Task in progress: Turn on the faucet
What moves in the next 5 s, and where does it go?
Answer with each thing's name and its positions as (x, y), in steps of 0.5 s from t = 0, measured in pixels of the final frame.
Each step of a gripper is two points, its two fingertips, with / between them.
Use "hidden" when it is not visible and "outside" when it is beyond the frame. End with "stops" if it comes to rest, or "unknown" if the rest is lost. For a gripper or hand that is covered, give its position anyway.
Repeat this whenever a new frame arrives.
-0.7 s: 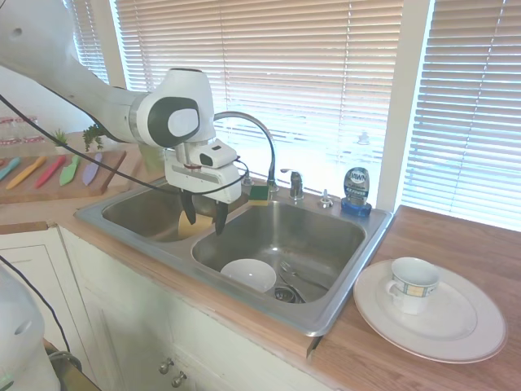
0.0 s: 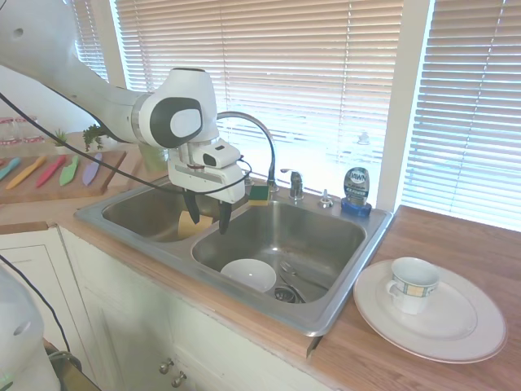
gripper: (225, 233)/(200, 223) (225, 233)/(204, 225) (220, 231)/(211, 227) (234, 219)/(225, 216) (263, 194)/(263, 194) (284, 188)/(284, 188) (290, 180)/(290, 180) (297, 165)/(297, 165) (296, 166)/(296, 166) (284, 197)/(284, 197) (261, 208)/(261, 208)

